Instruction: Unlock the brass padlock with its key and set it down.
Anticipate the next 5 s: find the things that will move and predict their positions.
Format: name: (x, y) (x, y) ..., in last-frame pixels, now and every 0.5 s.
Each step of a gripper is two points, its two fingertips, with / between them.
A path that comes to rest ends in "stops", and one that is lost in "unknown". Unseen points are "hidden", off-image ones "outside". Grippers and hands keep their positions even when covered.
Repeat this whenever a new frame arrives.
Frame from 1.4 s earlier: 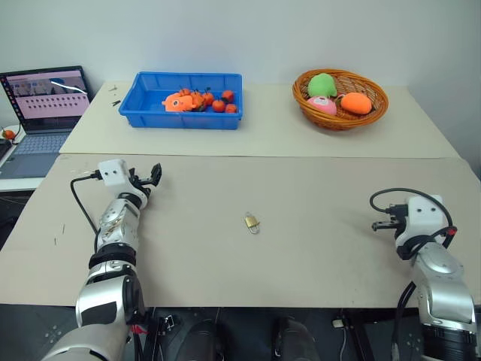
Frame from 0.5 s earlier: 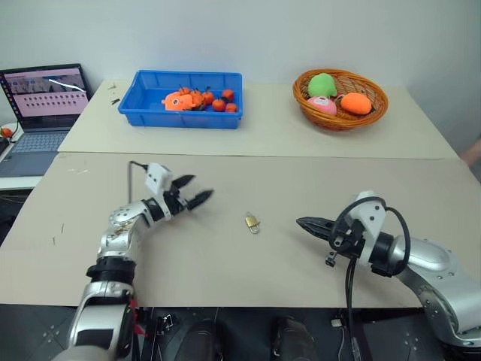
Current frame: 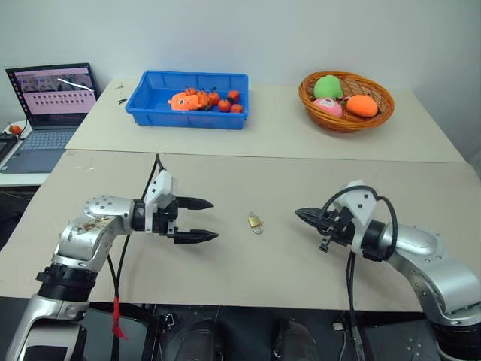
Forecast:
brass padlock: (256, 224) (255, 224) (254, 224) (253, 224) (250, 225) (249, 225) (248, 226) hidden hidden (277, 218) (284, 201)
small silver key: (252, 214) (251, 214) (251, 214) (248, 214) hidden hidden hidden hidden hidden (263, 216) (271, 198)
left gripper: (214, 205)/(219, 235) (212, 203)/(216, 232) (210, 200)/(214, 230) (210, 198)/(213, 228) (211, 194)/(213, 224) (211, 192)/(213, 221) (211, 190)/(214, 219) (213, 188)/(217, 217) (216, 187)/(220, 215) (222, 186)/(228, 214) (230, 186)/(241, 208)
right gripper: (297, 214)/(295, 211) (277, 220)/(282, 214) (257, 227)/(270, 217) (246, 229)/(263, 219) (244, 229)/(259, 220) (242, 229)/(257, 221) (247, 227)/(258, 221) (259, 224)/(269, 217) (270, 221)/(280, 214) (271, 222)/(276, 211) (278, 206)/(278, 193)

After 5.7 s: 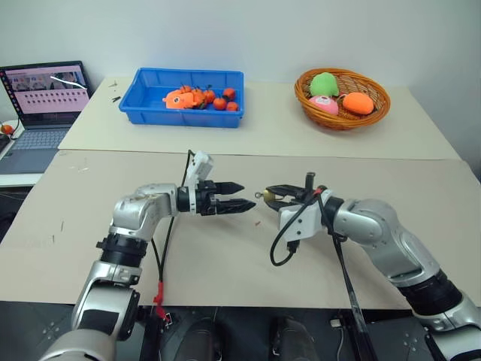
left gripper: (245, 187)/(256, 204) (252, 184)/(260, 189) (253, 190)/(260, 193) (254, 190)/(257, 191) (260, 190)/(263, 190) (259, 190)/(261, 189) (261, 189)/(262, 189) (265, 189)/(266, 190) (265, 182)/(269, 191) (263, 171)/(271, 190) (265, 183)/(274, 180)

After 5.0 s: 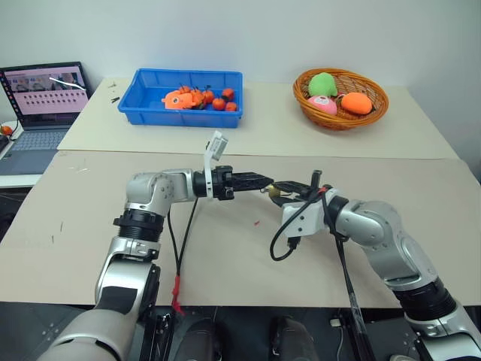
left gripper: (265, 183)/(274, 180) (265, 191)/(270, 190) (268, 190)/(273, 190) (266, 190)/(269, 189) (265, 187)/(268, 186) (267, 190)/(273, 191) (269, 193)/(277, 196) (269, 193)/(274, 193) (268, 192)/(270, 191) stops

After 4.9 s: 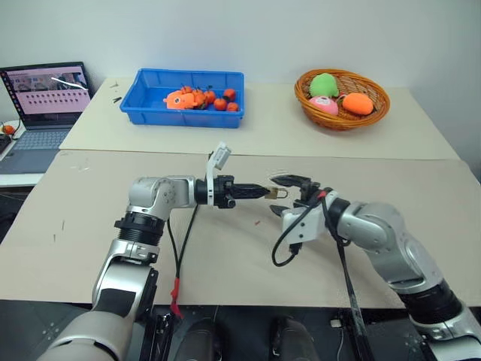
left gripper: (268, 192)/(271, 191) (268, 192)/(271, 191) (268, 192)/(271, 191) (268, 190)/(270, 189) (271, 183)/(273, 182) (272, 183)/(274, 181) (272, 183)/(274, 181) (271, 183)/(273, 181) (271, 183)/(273, 181) (271, 186)/(273, 184) (271, 189)/(273, 187)
right gripper: (270, 206)/(269, 179) (291, 208)/(294, 182) (296, 201)/(297, 194) (300, 204)/(301, 201) (303, 197)/(304, 194) (278, 199)/(280, 196) (282, 196)/(284, 193) (285, 191)/(287, 188) (281, 189)/(283, 186) (283, 183)/(285, 180) (285, 178)/(288, 174)

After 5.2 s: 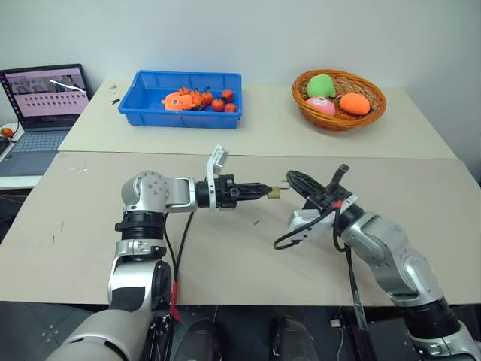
brass padlock: (277, 190) (277, 190) (276, 189) (276, 189) (271, 196) (264, 214) (260, 229) (255, 235) stops
small silver key: (264, 192) (263, 191) (263, 191) (262, 190) (257, 197) (251, 214) (247, 228) (242, 233) stops
left gripper: (271, 190)/(273, 189) (270, 190)/(272, 188) (270, 189)/(272, 188) (269, 189)/(271, 187) (264, 196)/(266, 195) (258, 214)/(260, 213) (253, 229)/(256, 228) (242, 216)/(251, 225) (209, 183)/(232, 194) (153, 166)/(187, 167) (125, 172)/(159, 171)
right gripper: (286, 175)/(289, 171) (285, 177)/(287, 173) (283, 178)/(285, 175) (281, 180)/(283, 177) (295, 173)/(297, 170) (325, 168)/(328, 165) (347, 162)/(351, 159) (348, 160)/(352, 157) (361, 165)/(365, 162) (388, 184)/(392, 182) (388, 201)/(392, 199)

